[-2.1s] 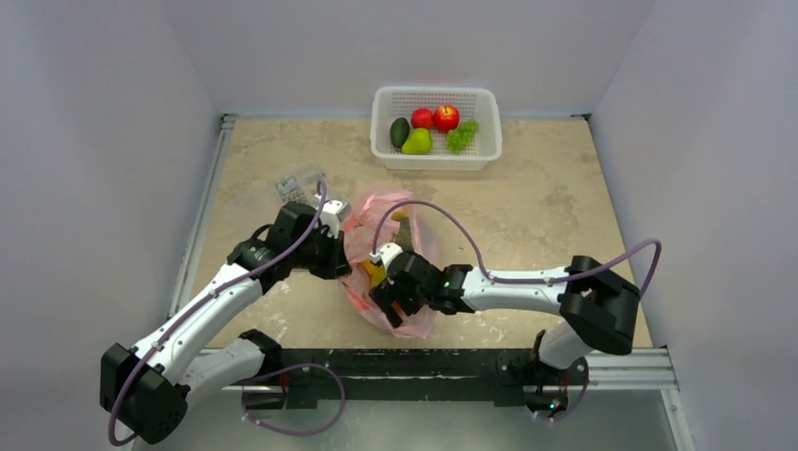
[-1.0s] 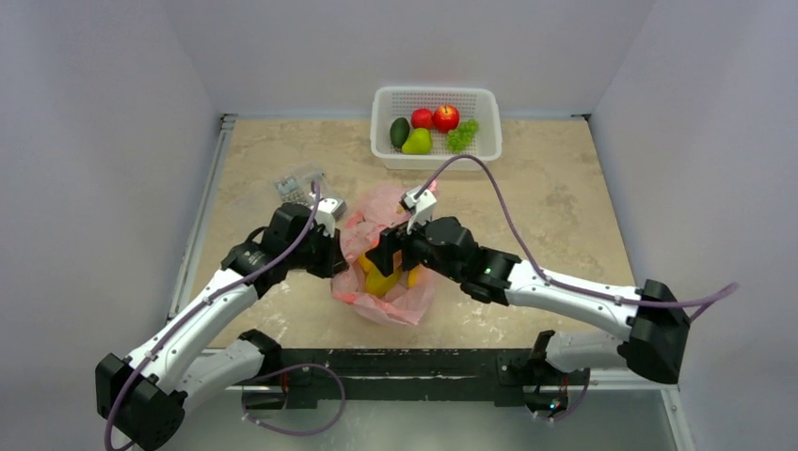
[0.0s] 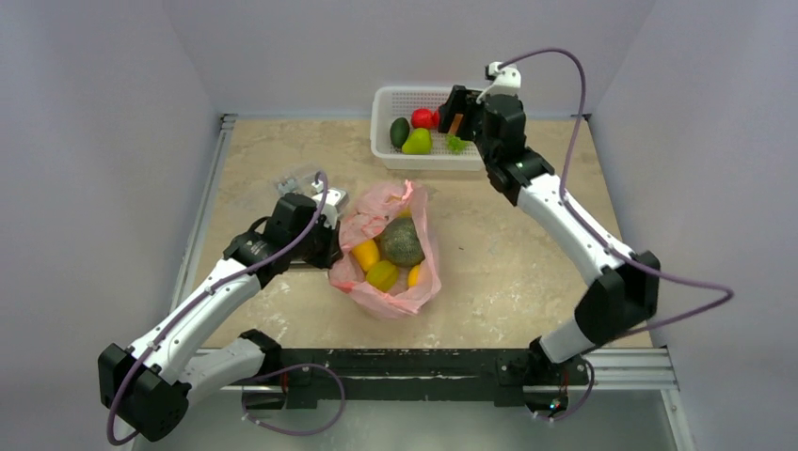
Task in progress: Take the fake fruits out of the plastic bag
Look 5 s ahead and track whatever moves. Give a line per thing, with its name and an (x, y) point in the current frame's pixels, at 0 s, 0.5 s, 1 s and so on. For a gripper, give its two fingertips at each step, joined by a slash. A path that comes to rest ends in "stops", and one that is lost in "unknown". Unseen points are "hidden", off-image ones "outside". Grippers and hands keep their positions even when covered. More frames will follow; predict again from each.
orange-pink peach: (456, 123) (444, 127) (443, 145) stops
round yellow lemon: (418, 275) (418, 275) (418, 275) (418, 275) (418, 275) hidden hidden hidden hidden hidden (401, 253)
robot's right gripper: (443, 107)/(474, 111) (430, 118)/(456, 121) (429, 138)/(456, 139) (434, 121)/(466, 123) (448, 175)/(478, 183) (439, 239)/(463, 237) (386, 280)/(400, 272) (387, 280)/(402, 271) (410, 289)/(432, 274) (409, 294)/(431, 280) (396, 275)/(416, 264)

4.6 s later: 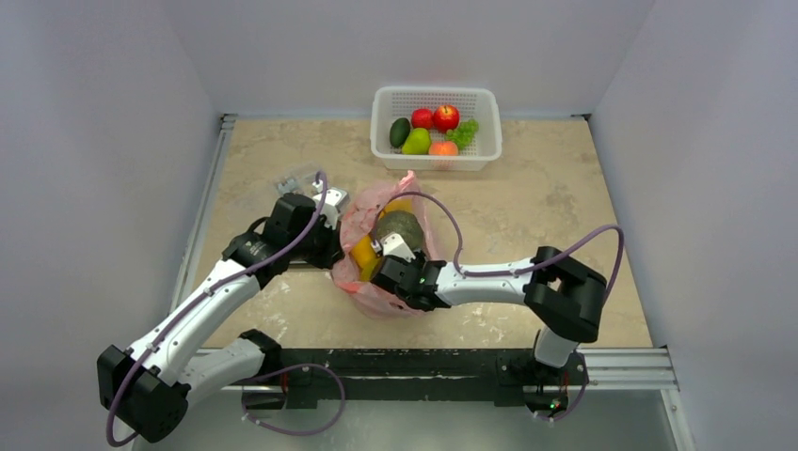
round yellow lemon: hidden (401, 253) (397, 238) (418, 207) (453, 182) hidden hidden hidden (469, 152) stops
robot's right gripper: (406, 290)/(424, 278) (392, 274)/(412, 262) (383, 260)/(403, 249) (400, 225)/(421, 217) (435, 195)/(457, 193) (450, 158)/(470, 162) (446, 142)/(466, 146) (455, 143)/(480, 147) (452, 145)/(481, 149) (446, 173)/(474, 179) (423, 238)/(439, 228)

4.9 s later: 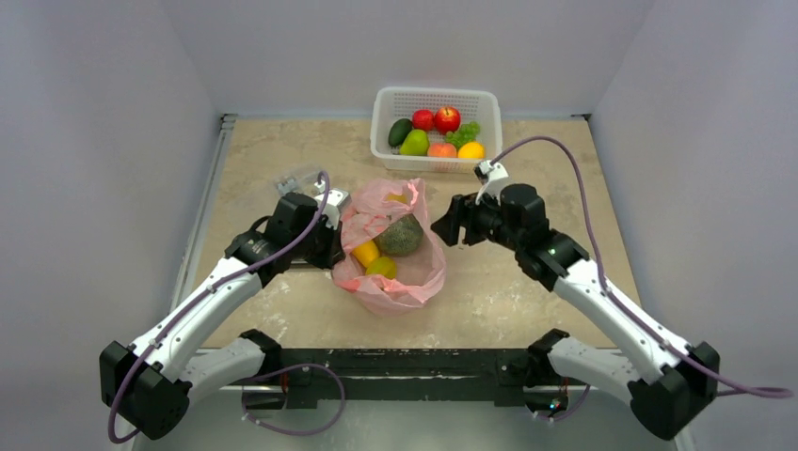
pink plastic bag: (389, 247) (386, 253) (383, 259) (382, 262) (390, 262) (391, 260) (391, 258) (395, 255) (397, 252) (394, 253) (389, 257)
yellow-green star fruit: (382, 268) (377, 271) (373, 275) (370, 275) (371, 274) (370, 273) (369, 272) (374, 268) (390, 263) (387, 252) (380, 256)
dark green netted melon: (399, 233) (398, 239) (398, 245) (395, 247) (397, 246) hidden hidden hidden hidden (405, 244) (403, 248)
small orange-yellow fruit: (395, 199) (396, 206) (396, 212) (403, 213) hidden hidden hidden hidden hidden (409, 208) (407, 214)
robot's right gripper: (431, 226)/(450, 220) (375, 306)/(381, 297) (372, 325)/(381, 314) (371, 284)/(383, 276) (365, 283)/(388, 285) (364, 276)/(386, 286) (363, 268)/(382, 278) (374, 266)/(386, 270) (387, 268)/(399, 266) (382, 256)/(393, 248) (374, 269)/(383, 259)

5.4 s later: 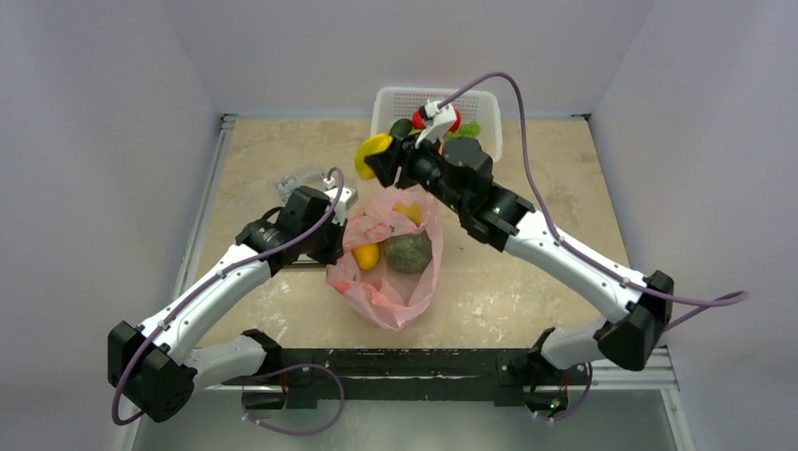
yellow-green star fruit: (373, 156) (435, 116) (460, 131) (466, 135) stops
dark green netted melon: (408, 252) (405, 252) (404, 250) (405, 250) (406, 248) (403, 250) (403, 249) hidden (400, 240) (405, 239) (412, 236)
robot's left gripper: (342, 253)/(342, 253) (334, 249)/(334, 249) (333, 246)/(333, 246) (335, 245)/(335, 245) (351, 240)/(351, 240) (354, 247)/(354, 247) (347, 244)/(347, 244) (339, 244)/(339, 244) (331, 242)/(331, 242) (327, 242)/(327, 242) (336, 249)/(336, 249)
robot's right gripper: (369, 157)/(383, 152) (431, 111)/(445, 112) (454, 122)/(468, 121) (450, 123)/(482, 119) (441, 141)/(476, 144) (417, 239)/(441, 219) (369, 294)/(381, 275) (364, 265)/(377, 253) (349, 242)/(358, 238) (348, 241)/(363, 236) (363, 253)/(385, 244)

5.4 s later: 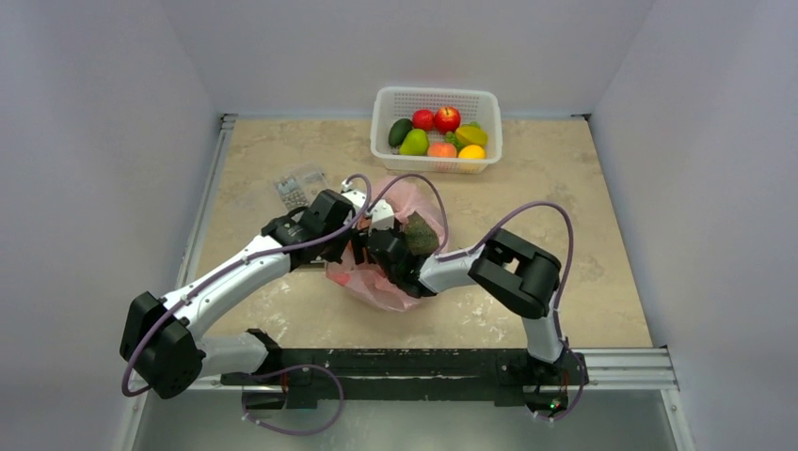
oblong yellow mango: hidden hidden hidden (397, 235) (408, 171) (410, 126) hidden (400, 144) stops
robot's left gripper: (338, 248)/(338, 248) (339, 248)/(339, 248) (340, 245)/(340, 245) (336, 239)/(336, 239) (336, 240)/(336, 240) (337, 243)/(337, 243) (352, 259)/(352, 259) (354, 261)/(354, 261) (349, 254)/(349, 254) (342, 240)/(342, 240) (342, 243)/(342, 243)
robot's right gripper: (355, 242)/(380, 233) (361, 246)/(378, 238) (369, 254)/(386, 243) (396, 271)/(411, 258) (392, 188)/(414, 178) (410, 126)/(430, 125) (392, 134)/(409, 133) (387, 134)/(416, 131) (401, 178)/(434, 171) (392, 261)/(409, 245) (375, 245)/(385, 236)

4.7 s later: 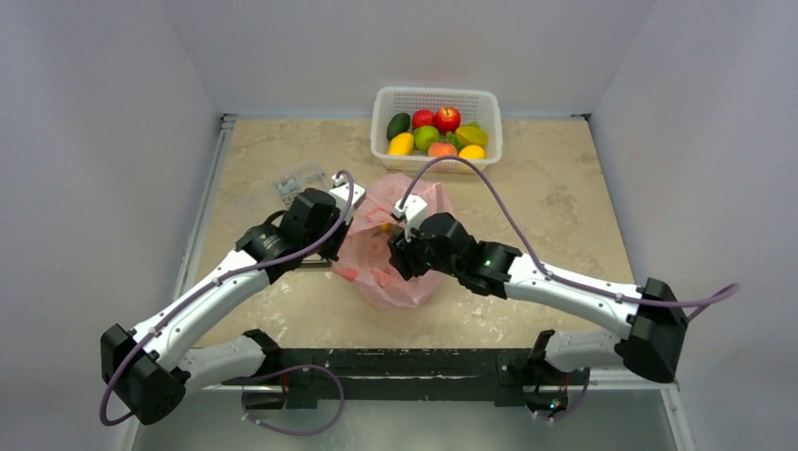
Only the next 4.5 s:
dark green netted melon: hidden hidden (409, 239) (415, 243) stops
small orange-yellow fruit: (390, 227) hidden hidden hidden hidden (415, 221) (399, 221) (390, 224) stops
robot's left gripper: (342, 240)/(342, 240) (336, 239)/(336, 239) (336, 238)/(336, 238) (339, 240)/(339, 240) (339, 241)/(339, 241) (339, 244)/(339, 244) (343, 236)/(343, 236) (344, 245)/(344, 245) (348, 255)/(348, 255) (350, 263)/(350, 263)
robot's right gripper: (390, 260)/(402, 250) (371, 232)/(383, 222) (369, 210)/(391, 192) (376, 216)/(398, 200) (382, 231)/(403, 211) (380, 234)/(393, 218) (396, 222)/(396, 222) (388, 222)/(388, 222) (384, 257)/(388, 254) (383, 304)/(392, 296)

